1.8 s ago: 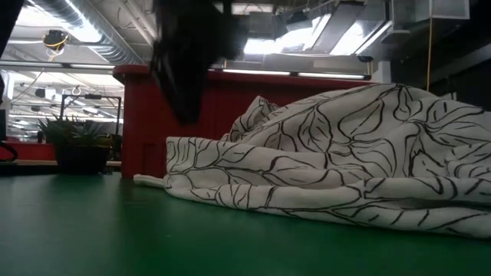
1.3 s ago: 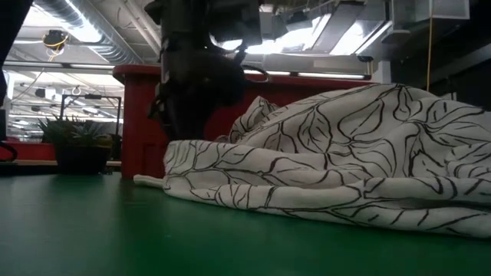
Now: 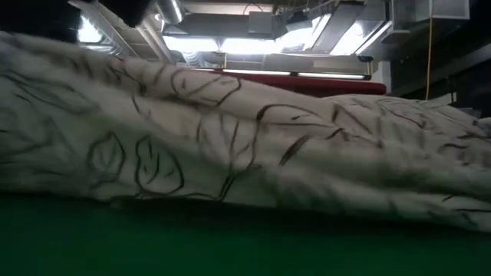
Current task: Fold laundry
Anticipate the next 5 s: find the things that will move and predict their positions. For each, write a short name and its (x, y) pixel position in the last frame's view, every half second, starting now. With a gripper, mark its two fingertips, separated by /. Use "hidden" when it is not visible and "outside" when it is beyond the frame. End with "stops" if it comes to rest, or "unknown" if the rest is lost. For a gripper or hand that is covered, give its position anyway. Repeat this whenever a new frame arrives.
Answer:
white leaf-patterned cloth: (222, 138) (238, 159) (288, 182) (288, 182) (288, 182) (288, 184) (288, 184) (288, 184) (270, 169) (242, 143) (223, 117)
left gripper: (3, 44)/(17, 44) (55, 58)/(68, 58) outside outside outside outside outside outside outside outside outside

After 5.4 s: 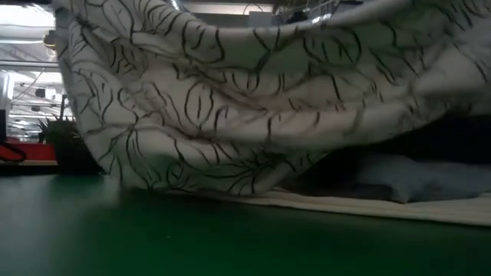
white leaf-patterned cloth: (242, 94) (238, 92) (235, 91) (236, 95) (242, 113) (245, 138) stops

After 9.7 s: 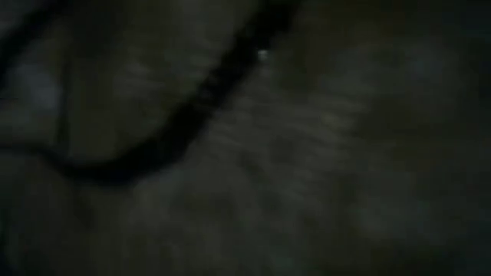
white leaf-patterned cloth: (245, 138) (249, 132) (257, 190) (265, 193) (272, 195) (280, 198) stops
left gripper: outside outside (48, 117)/(56, 118) (63, 117)/(72, 118) (78, 117)/(89, 118) (93, 117)/(105, 118) (87, 176)/(106, 174) (87, 185)/(104, 183) stops
right gripper: outside outside (387, 132)/(397, 132) (386, 132)/(399, 132) (386, 133)/(402, 133) (385, 133)/(404, 133) (387, 133)/(405, 133) (388, 133)/(407, 133) (391, 136)/(410, 136) (381, 146)/(400, 146) (367, 150)/(386, 150)

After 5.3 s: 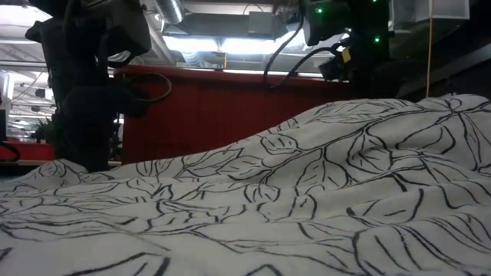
white leaf-patterned cloth: (282, 199) (282, 199) (282, 199) (282, 199) (282, 199) (282, 199) (282, 199) (278, 197) (278, 194) (279, 191) (280, 188)
left gripper: (87, 184)/(101, 183) (89, 184)/(101, 183) (90, 184)/(101, 183) (90, 184)/(100, 183) (91, 184)/(100, 183) (91, 184)/(100, 183) (91, 184)/(100, 183) (107, 155)/(116, 154) outside outside outside
right gripper: (366, 149)/(384, 149) (370, 149)/(389, 149) (374, 149)/(393, 149) (372, 153)/(391, 153) (370, 156)/(388, 156) (376, 165)/(391, 165) (381, 170)/(391, 170) (371, 148)/(380, 148) outside outside outside

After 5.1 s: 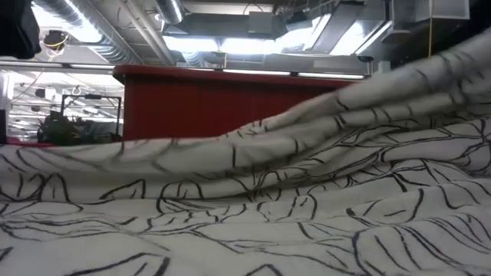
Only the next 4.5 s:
left gripper: outside outside (21, 168)/(32, 166) outside (0, 166)/(8, 162) (1, 166)/(10, 162) (2, 166)/(12, 163) (42, 160)/(53, 157) (83, 155)/(94, 151) (107, 152)/(118, 147)

